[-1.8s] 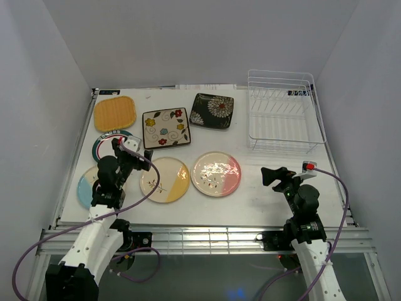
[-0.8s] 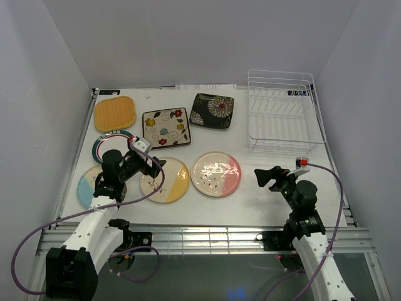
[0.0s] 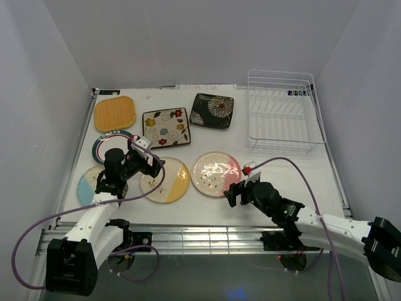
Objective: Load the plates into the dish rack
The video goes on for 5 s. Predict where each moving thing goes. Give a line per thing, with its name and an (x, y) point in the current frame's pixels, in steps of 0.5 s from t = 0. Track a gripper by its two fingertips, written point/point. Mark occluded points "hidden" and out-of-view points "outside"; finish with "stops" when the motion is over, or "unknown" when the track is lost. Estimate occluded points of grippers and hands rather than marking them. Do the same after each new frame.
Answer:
robot's left gripper: (149, 149)/(164, 160) (147, 148)/(163, 159) (140, 145)/(159, 153) (139, 145)/(158, 153) (140, 145)/(158, 153) (143, 147)/(161, 153) (151, 156)/(167, 157) (162, 152)/(175, 150) (179, 156)/(192, 151) (186, 160)/(198, 154) (191, 162)/(201, 156)
robot's right gripper: (224, 191)/(240, 183) (202, 191)/(217, 176) (200, 193)/(209, 181) (198, 192)/(203, 185) (199, 189)/(199, 188) (203, 188)/(204, 188) (204, 183)/(205, 183) (201, 181)/(202, 181) (198, 177)/(198, 177) (196, 175)/(197, 175) (195, 175)/(196, 175)

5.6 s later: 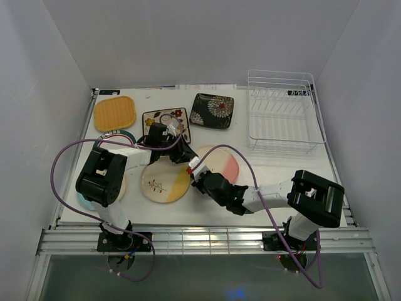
cream and pink round plate: (214, 166) (214, 166) (214, 167) (212, 167) (206, 159) (206, 157) (204, 157) (202, 156) (200, 155) (198, 153) (197, 150)
robot's left gripper: (194, 159)/(198, 156) (195, 159)/(196, 158) (195, 159)/(196, 158) (192, 158)/(194, 158) (186, 151)/(188, 150) (185, 149)/(187, 148) (184, 148)/(186, 147) (181, 147)/(183, 146) (180, 148)/(182, 147) (179, 144)/(181, 144) (179, 141)/(181, 141)
robot's right gripper: (194, 174)/(194, 174) (193, 174)/(194, 174) (188, 177)/(203, 163) (215, 168)/(231, 164) (225, 169)/(239, 167) (229, 173)/(243, 168) (230, 173)/(245, 168) (225, 179)/(242, 172) (225, 180)/(242, 173) (231, 181)/(248, 176) (232, 180)/(250, 175)

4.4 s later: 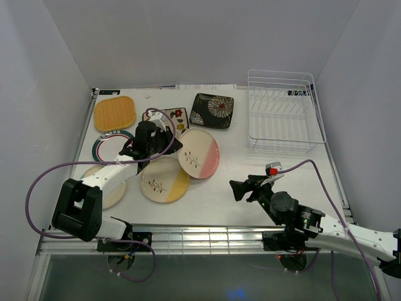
cream and pink round plate: (199, 154) (197, 151) (202, 141) (207, 128) (215, 106) (231, 95) (244, 92) (256, 89) (266, 92) (262, 90) (255, 87)
robot's left gripper: (180, 144)/(182, 144) (179, 142)/(181, 142) (182, 131)/(184, 131) (189, 120)/(191, 120) (195, 95)/(198, 95) (215, 83)/(217, 83) (221, 73)/(224, 73) (236, 69)/(238, 70) (255, 78)/(258, 79) (257, 73)/(259, 74) (248, 75)/(251, 76)
robot's right gripper: (230, 181)/(247, 175) (232, 180)/(250, 175) (233, 180)/(251, 176) (236, 179)/(255, 176) (244, 177)/(262, 177) (250, 177)/(268, 179) (252, 178)/(271, 181) (254, 178)/(272, 182) (254, 178)/(272, 182) (255, 174)/(274, 177) (251, 155)/(276, 154)

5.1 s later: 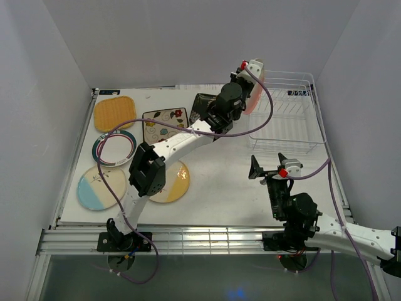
cream and pink round plate: (253, 87) (243, 78) (236, 95) (232, 100) (229, 104) (226, 105) (226, 108) (231, 105) (249, 85) (258, 82) (259, 82)
robot's left gripper: (245, 71)/(247, 71) (230, 59)/(233, 60) (224, 75)/(227, 75) (220, 80)/(223, 80) (218, 85)/(221, 85) (215, 84)/(218, 84) (215, 83)/(222, 83) (201, 75)/(224, 77) (178, 91)/(204, 93) (167, 105)/(191, 109) (163, 111)/(185, 117)
robot's right gripper: (253, 155)/(277, 152) (244, 152)/(270, 147) (226, 144)/(249, 134) (218, 133)/(239, 123) (215, 130)/(227, 124) (224, 126)/(226, 125) (225, 127)/(228, 126) (229, 129)/(231, 128) (244, 106)/(247, 106) (254, 101)/(257, 101) (255, 96)/(258, 96)

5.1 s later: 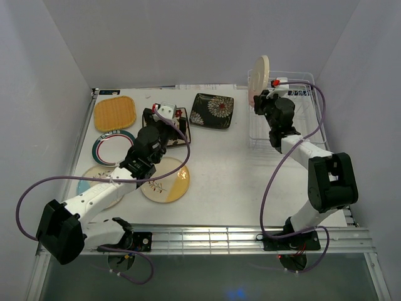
cream and pink round plate: (259, 82) (266, 73) (290, 75) (298, 76) (286, 75) (274, 73) (274, 75) (271, 76) (267, 77) stops
robot's right gripper: (255, 96)/(258, 95) (262, 87)/(265, 87) (291, 88)/(293, 88) (295, 88)/(297, 89) (277, 86)/(280, 86) (272, 87)/(274, 87) (272, 88)/(274, 88) (265, 89)/(268, 89) (260, 93)/(262, 93) (261, 91)/(263, 91) (263, 87)/(266, 87)

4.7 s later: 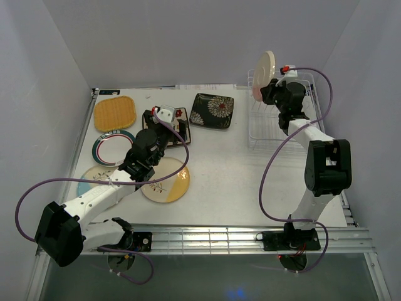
cream and pink round plate: (264, 77) (265, 77) (265, 80) (263, 86) (258, 90) stops
robot's left gripper: (164, 113)/(186, 120) (165, 113)/(186, 120) (165, 113)/(187, 120) (166, 114)/(188, 122) (168, 116)/(189, 124) (168, 116)/(189, 124) (168, 116)/(189, 124) (167, 118)/(188, 126) (162, 136)/(181, 148) (135, 141)/(155, 149) (143, 162)/(157, 168)
robot's right gripper: (262, 88)/(264, 88) (264, 87)/(266, 87) (264, 92)/(266, 92) (259, 98)/(261, 97) (255, 100)/(258, 100) (254, 92)/(262, 90) (250, 89)/(269, 86) (251, 92)/(271, 91) (225, 126)/(244, 121) (211, 166)/(228, 158) (211, 175)/(227, 166)

